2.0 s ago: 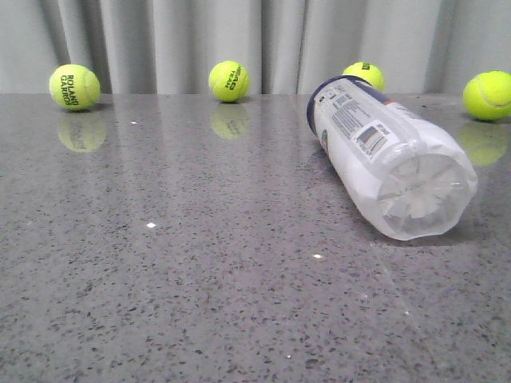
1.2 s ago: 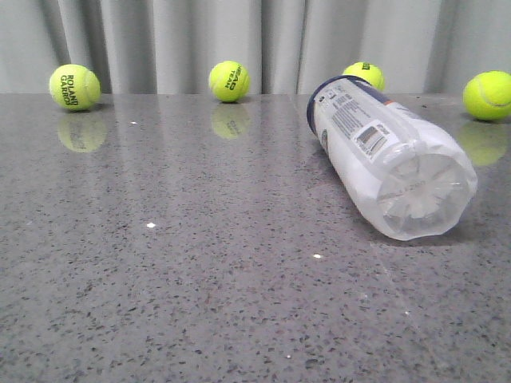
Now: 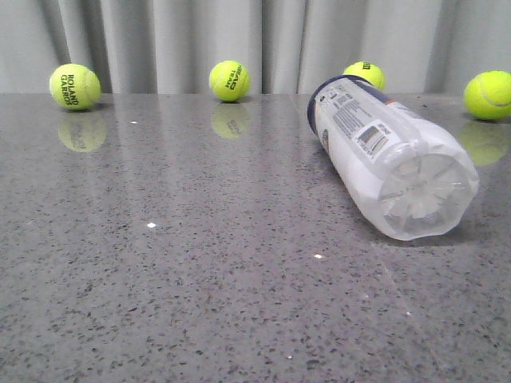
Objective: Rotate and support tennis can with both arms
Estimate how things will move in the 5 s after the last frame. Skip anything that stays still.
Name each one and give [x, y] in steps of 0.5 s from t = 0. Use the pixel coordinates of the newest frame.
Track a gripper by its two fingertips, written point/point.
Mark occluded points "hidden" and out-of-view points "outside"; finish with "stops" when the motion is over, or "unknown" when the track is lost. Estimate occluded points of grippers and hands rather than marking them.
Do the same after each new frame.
white tennis ball can: [386, 153] [386, 153] [386, 153] [386, 153] [386, 153] [386, 153] [353, 88] [319, 78] [301, 103] [291, 118] [291, 119]
robot's right gripper: outside outside outside [398, 90]/[472, 111] [359, 152]/[427, 171] [364, 165]/[418, 179] [333, 102]/[378, 111] [303, 95]/[306, 78] [303, 148]/[289, 123] [303, 167]/[287, 139] [303, 168]/[287, 138]

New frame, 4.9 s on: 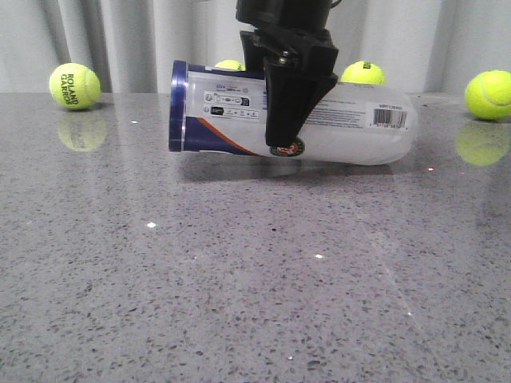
white tennis ball can: [291, 118] [287, 124] [284, 128] stops
robot's left gripper: outside outside outside outside outside outside outside outside outside outside [35, 26]/outside
robot's right gripper: [303, 168]/[287, 138] [302, 168]/[287, 137] [310, 131]/[295, 100] [322, 45]/[361, 36] outside outside outside outside outside stops

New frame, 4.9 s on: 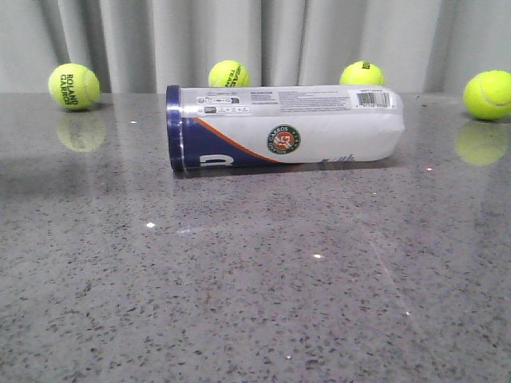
white tennis ball can: [283, 128] [283, 128] [283, 128] [285, 126] [292, 115] [275, 78] [252, 34] [212, 21] [169, 52] [174, 68] [204, 69]
robot's left gripper: [5, 2]/outside [116, 78]/[150, 34] [183, 118]/[215, 75] [230, 139]/[260, 95] [254, 114]/[258, 107] [263, 79]/[265, 74] outside outside outside outside outside

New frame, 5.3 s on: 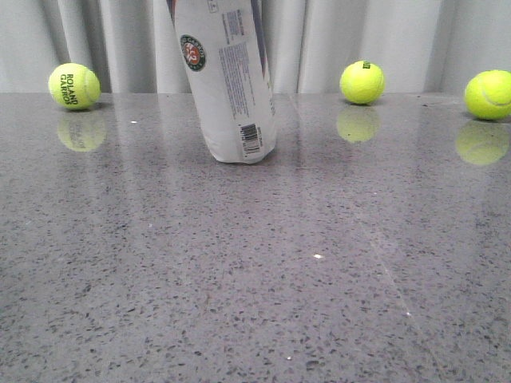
white tennis ball can: [226, 69] [236, 69] [244, 68] stops

